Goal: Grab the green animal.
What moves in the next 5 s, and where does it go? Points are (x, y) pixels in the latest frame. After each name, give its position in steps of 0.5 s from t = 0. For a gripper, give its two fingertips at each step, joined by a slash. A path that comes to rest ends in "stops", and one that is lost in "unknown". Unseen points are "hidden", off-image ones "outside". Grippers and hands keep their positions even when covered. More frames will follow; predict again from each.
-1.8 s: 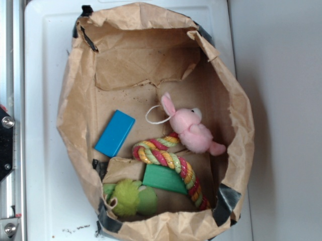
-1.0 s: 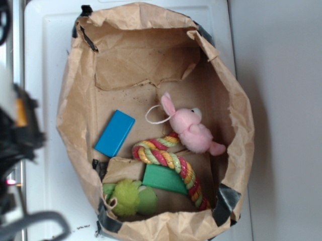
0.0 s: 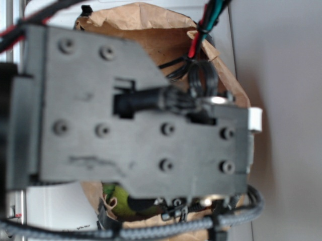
black robot gripper: (136, 153)/(189, 148) (112, 151)/(164, 143) (98, 147)/(148, 136) (105, 128)/(157, 116) (115, 107)/(167, 96) (118, 105)/(169, 94) (119, 107)/(169, 96) (115, 115)/(163, 103) (109, 123)/(155, 110) (105, 133)/(151, 120) (106, 144)/(151, 132)

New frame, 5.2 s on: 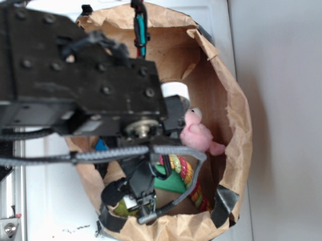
black robot gripper: (109, 148)/(152, 135) (115, 145)/(158, 135) (111, 162)/(153, 152) (107, 176)/(149, 166) (100, 176)/(143, 167) (92, 176)/(138, 168) (92, 166)/(137, 159) (128, 144)/(173, 138) (140, 142)/(184, 138) (127, 152)/(170, 146) (118, 168)/(159, 161)

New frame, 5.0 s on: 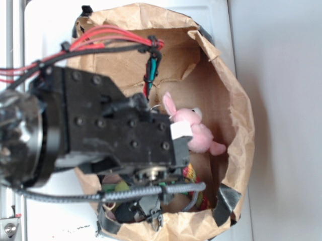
green plush animal: (129, 198) (129, 198) (129, 198) (129, 198) hidden hidden hidden (153, 140) (152, 133) (144, 110) (137, 99)
pink plush bunny: (192, 129) (192, 129) (192, 129) (191, 129) (190, 129) (190, 128) (192, 127) (208, 117) (212, 111) stops
multicolored twisted rope: (173, 165) (173, 165) (173, 165) (174, 164) (173, 164) (173, 163) (173, 162) (183, 145) (185, 140) stops
black robot gripper: (118, 168)/(159, 161) (115, 178)/(155, 169) (118, 181)/(157, 173) (124, 187)/(160, 181) (115, 195)/(150, 186) (121, 195)/(141, 190) (120, 194)/(139, 189) (146, 137)/(161, 151) (151, 118)/(166, 135) (141, 95)/(159, 110) (133, 86)/(151, 99)

